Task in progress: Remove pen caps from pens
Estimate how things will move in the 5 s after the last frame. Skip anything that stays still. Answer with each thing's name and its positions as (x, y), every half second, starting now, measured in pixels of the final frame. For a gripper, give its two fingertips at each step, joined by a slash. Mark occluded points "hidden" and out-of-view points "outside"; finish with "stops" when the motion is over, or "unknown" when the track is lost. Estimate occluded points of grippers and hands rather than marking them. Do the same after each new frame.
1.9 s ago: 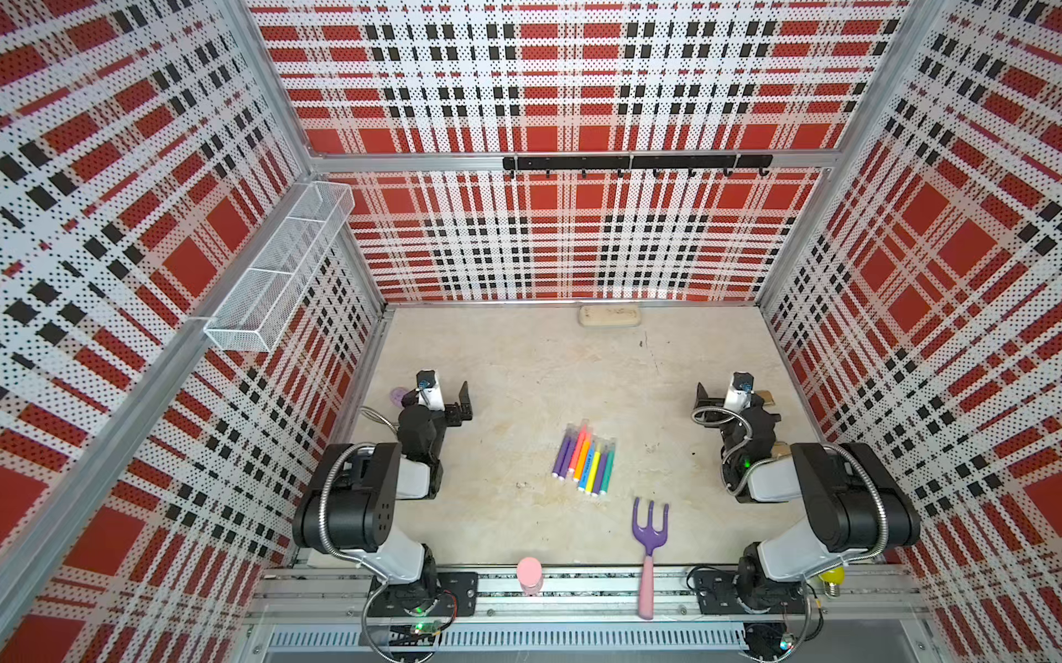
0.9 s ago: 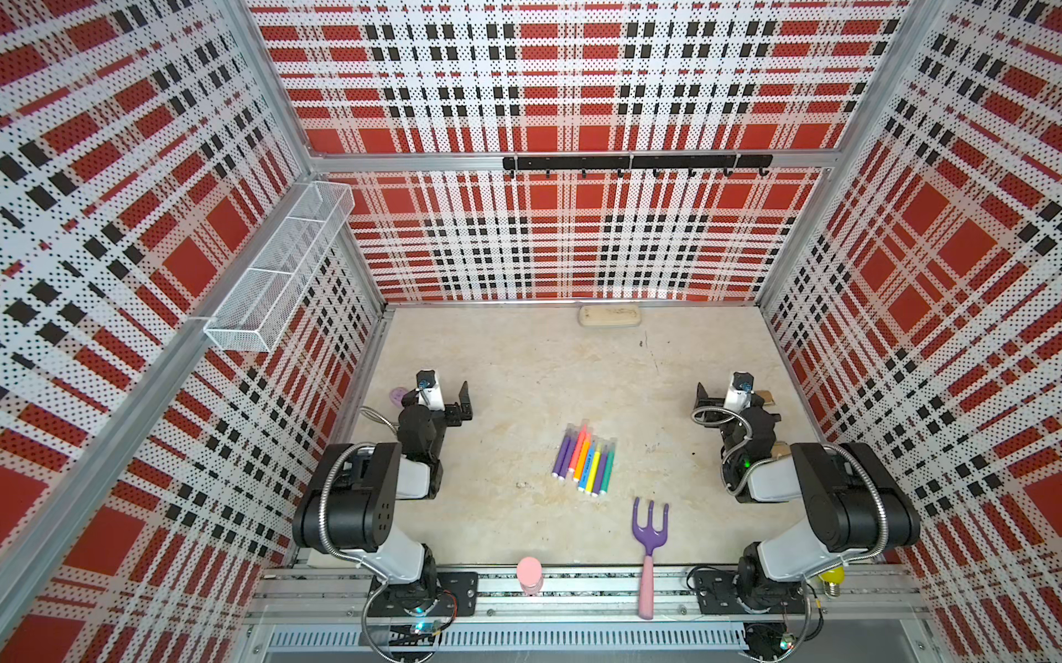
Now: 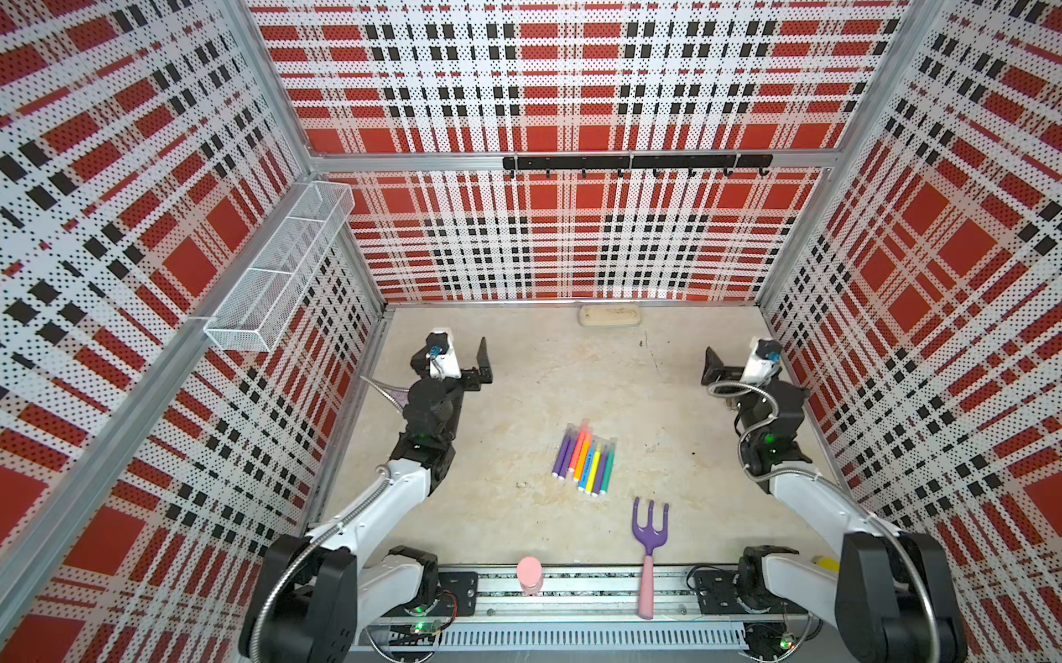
dark purple pen: (561, 454) (561, 454) (561, 454) (561, 454) (561, 453) (559, 450) (559, 448) (560, 434) (561, 416) (561, 410) (561, 407)
clear cap of dark purple pen: (569, 431) (569, 431) (569, 431) (569, 431) (569, 431) (569, 429) hidden hidden (569, 390) stops
robot's left gripper: (439, 340)/(484, 341) (520, 386)/(552, 395) (546, 427)/(569, 435) (546, 444)/(567, 452) (547, 452)/(564, 459) (552, 452)/(562, 456) (557, 452)/(562, 454) (549, 417)/(554, 419) stops
robot's right gripper: (706, 350)/(749, 352) (656, 350)/(694, 349) (643, 368)/(677, 366) (634, 375)/(664, 374) (636, 370)/(666, 369) (636, 371)/(665, 371) (637, 374)/(666, 375) (615, 376)/(639, 373) (571, 372)/(580, 371) (558, 377)/(562, 376) (558, 378)/(560, 377)

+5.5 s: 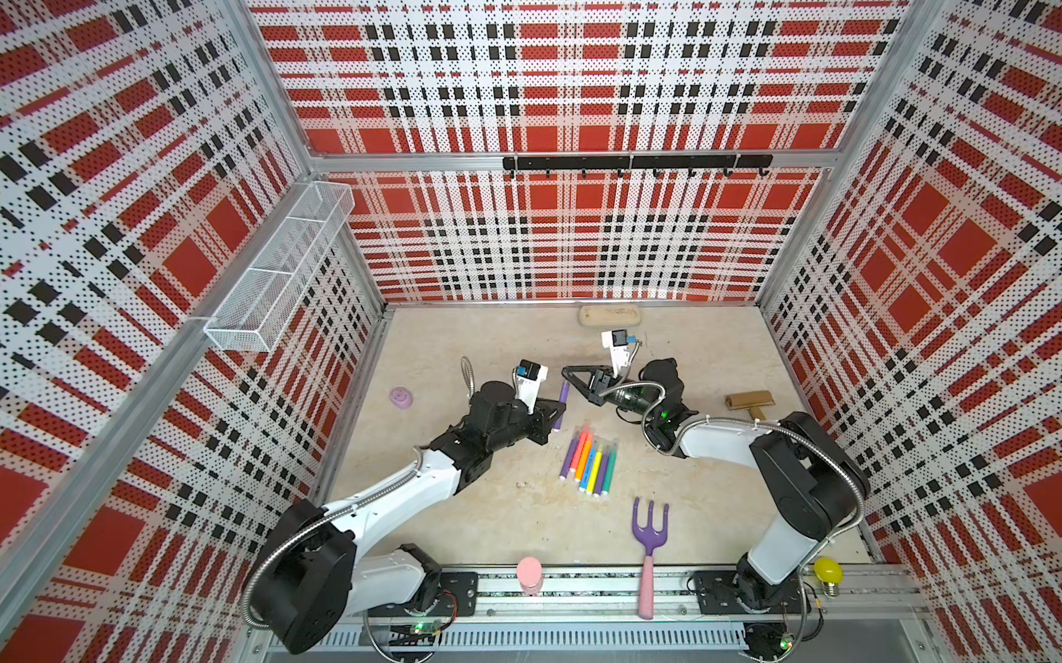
dark purple pen: (561, 404) (568, 399) (581, 389) (602, 349) (575, 364) (557, 382) (557, 384) (565, 386) (568, 415) (537, 401) hidden
clear cap of dark purple pen: (566, 380) (573, 374) (589, 365) (614, 329) (584, 341) (562, 360) (562, 361) (572, 363) (624, 297) hidden hidden
robot's left gripper: (560, 407)/(565, 409) (567, 404)/(571, 406) (574, 407)/(578, 409) (565, 454)/(569, 456) (540, 403)/(558, 413) (558, 393)/(563, 397) (559, 394)/(563, 397) (566, 396)/(571, 399) (568, 435)/(572, 438) (529, 409)/(534, 410) (516, 409)/(521, 410)
robot's right gripper: (565, 369)/(567, 368) (572, 362)/(574, 362) (581, 365)/(584, 364) (623, 303)/(627, 303) (583, 331)/(586, 329) (556, 355)/(558, 353) (558, 354)/(561, 352) (570, 352)/(573, 350) (622, 289)/(623, 285) (630, 311)/(636, 311) (642, 401)/(647, 400)

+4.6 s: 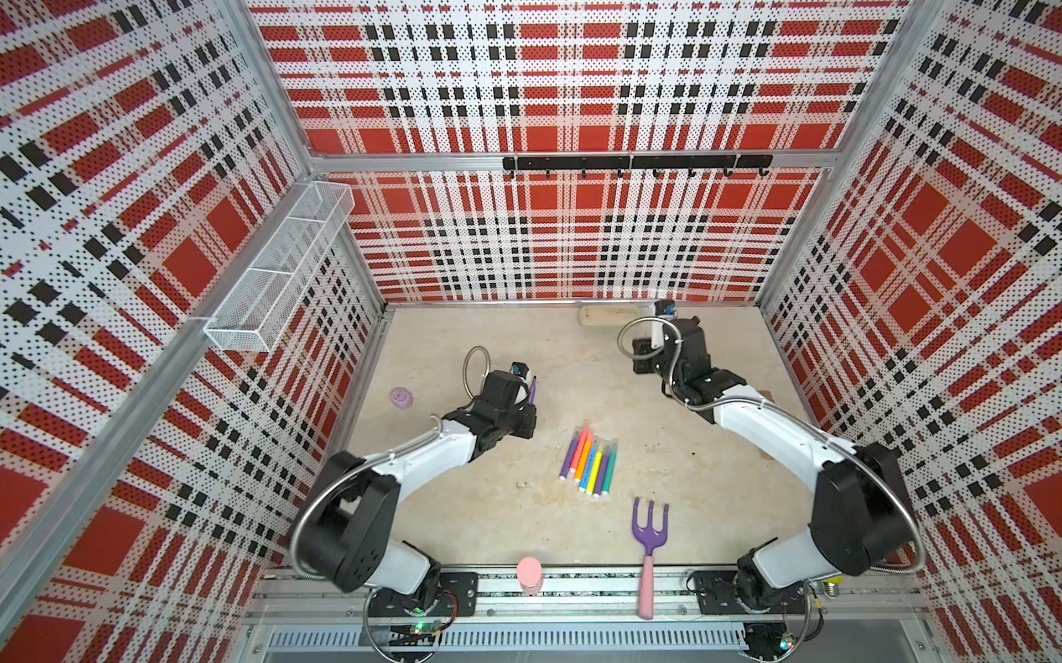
violet pen: (569, 456) (569, 456) (569, 456) (569, 456) (569, 456) (569, 456) (571, 454) (571, 454) (549, 440) (556, 413) (561, 403)
clear cap of violet pen: (576, 434) (576, 434) (576, 434) (576, 434) (576, 434) (576, 434) hidden hidden hidden (564, 386) (569, 380)
robot's left gripper: (526, 413)/(531, 413) (516, 411)/(521, 412) (510, 413)/(530, 416) (543, 410)/(562, 417) (554, 453)/(570, 462) (553, 465)/(569, 474) (561, 462)/(573, 469) (560, 463)/(568, 468) (544, 458)/(549, 460) (549, 423)/(554, 425) (558, 413)/(563, 415)
robot's right gripper: (634, 343)/(640, 343) (641, 402)/(647, 401) (634, 398)/(649, 396) (630, 378)/(648, 376) (633, 378)/(650, 375) (634, 377)/(652, 375) (634, 377)/(652, 375) (634, 377)/(653, 375) (628, 374)/(647, 372) (592, 372)/(605, 368) (567, 382)/(576, 378)

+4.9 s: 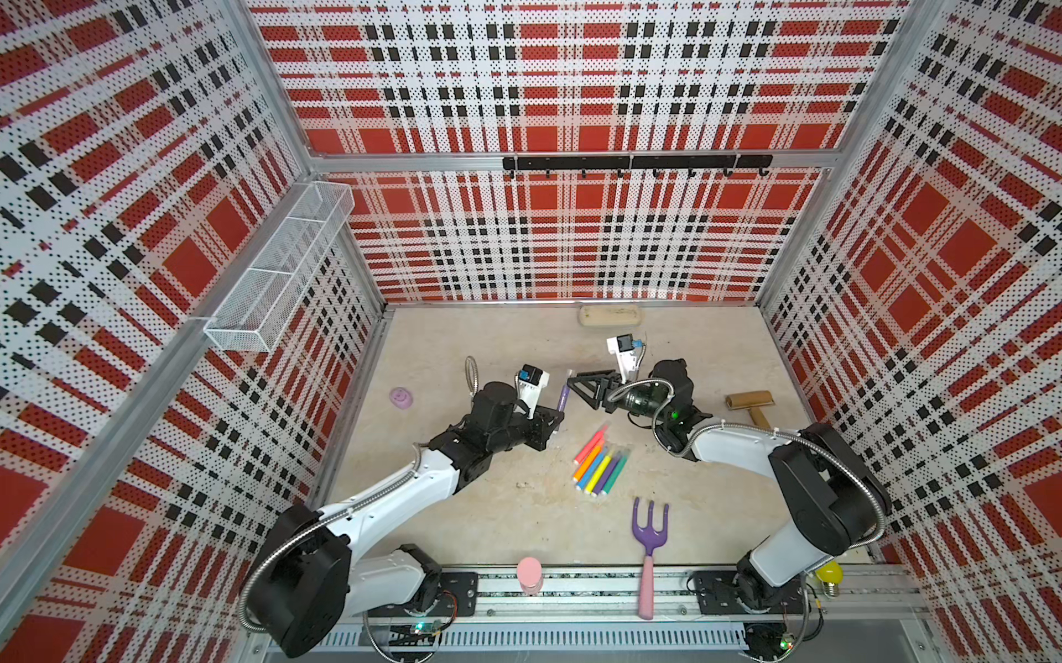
violet pen: (561, 403) (564, 407) (567, 403) (569, 393) (578, 426) (560, 430) (508, 408) (503, 410) hidden hidden (503, 414)
clear cap of violet pen: (569, 380) (569, 385) (571, 382) (569, 370) (607, 328) (631, 298) hidden hidden hidden hidden hidden
robot's left gripper: (557, 414)/(562, 416) (563, 418)/(567, 419) (565, 419)/(569, 421) (567, 409)/(571, 411) (577, 410)/(581, 412) (557, 450)/(561, 452) (501, 421)/(506, 421) (496, 416)/(502, 416) (497, 421)/(502, 421) (493, 420)/(507, 420) (540, 399)/(558, 404)
robot's right gripper: (569, 381)/(577, 377) (566, 377)/(568, 376) (563, 374)/(566, 373) (562, 358)/(564, 357) (585, 351)/(587, 351) (630, 293)/(633, 293) (656, 352)/(662, 352) (657, 374)/(663, 374) (658, 394)/(663, 393) stops

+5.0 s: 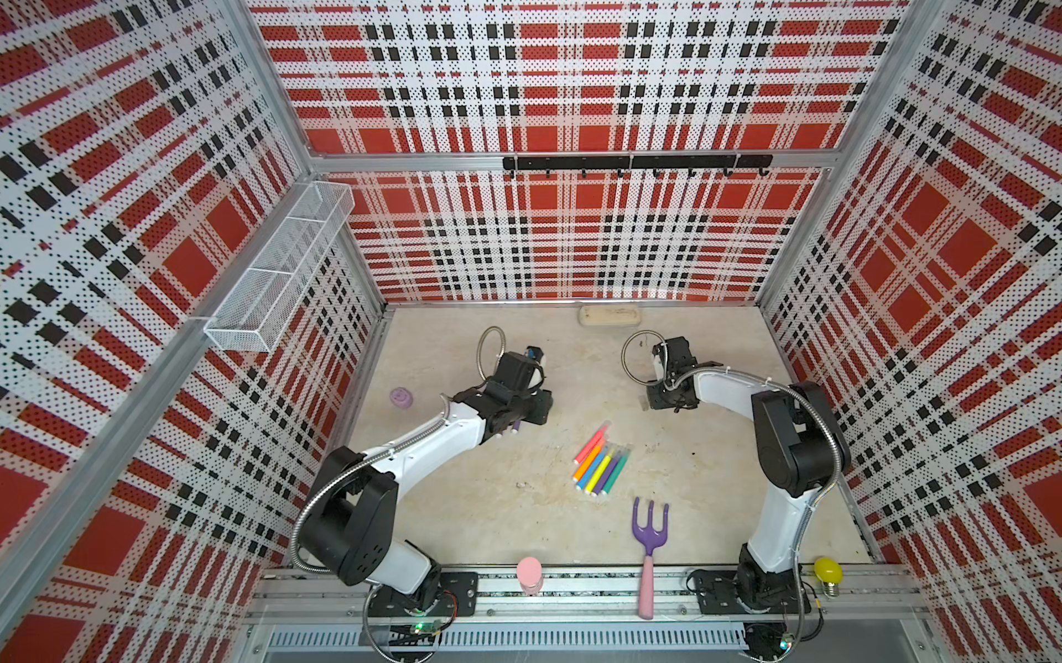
pink pen: (591, 443) (591, 443) (591, 443) (591, 443) (591, 439) (588, 435) (573, 408) (568, 394) (570, 395) stops
clear cap of pink pen: (604, 426) (604, 426) (604, 426) (604, 426) (604, 424) (599, 418) (582, 388) (576, 372) stops
robot's left gripper: (534, 399)/(552, 403) (582, 440)/(597, 449) (579, 442)/(593, 452) (578, 442)/(590, 451) (575, 442)/(586, 449) (577, 440)/(583, 444) (556, 403)/(561, 405) (564, 403)/(569, 405) (567, 400)/(572, 403) (569, 403)/(573, 405) (572, 408)/(576, 411)
robot's right gripper: (653, 399)/(663, 398) (647, 388)/(660, 385) (646, 387)/(660, 385) (646, 388)/(659, 385) (645, 386)/(658, 384) (644, 381)/(657, 379) (623, 371)/(636, 370) (584, 369)/(591, 366) (573, 368)/(578, 365) stops

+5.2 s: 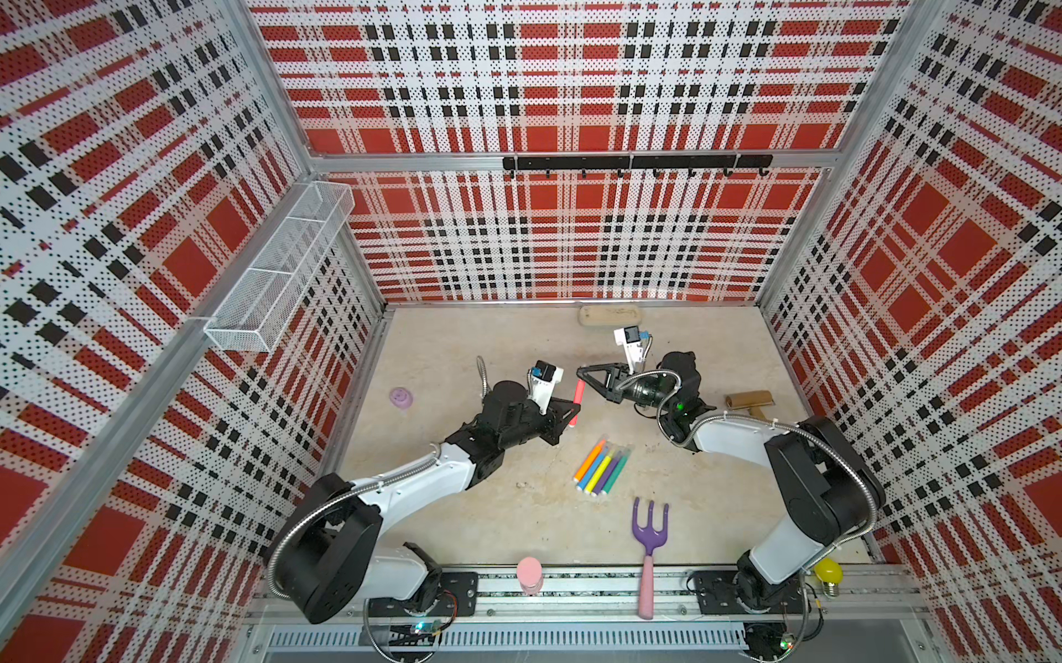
pink pen: (577, 398) (585, 418) (592, 444) (574, 445) (548, 409) (537, 412) (535, 414) (534, 416) (534, 416) hidden hidden
clear cap of pink pen: (582, 376) (607, 359) (635, 335) (651, 317) (657, 320) hidden hidden hidden hidden hidden hidden
robot's left gripper: (575, 409)/(579, 412) (587, 409)/(591, 411) (591, 431)/(595, 434) (564, 454)/(568, 456) (538, 415)/(542, 415) (533, 422)/(538, 422) (527, 421)/(536, 422) (530, 410)/(544, 412) (540, 392)/(558, 397) (565, 419)/(583, 428) (577, 446)/(593, 458)
robot's right gripper: (579, 369)/(581, 368) (593, 368)/(595, 367) (619, 350)/(622, 350) (644, 313)/(646, 313) (665, 342)/(671, 342) (676, 369)/(683, 369) (674, 373)/(681, 373) (674, 378)/(680, 378) (670, 394)/(676, 394) stops

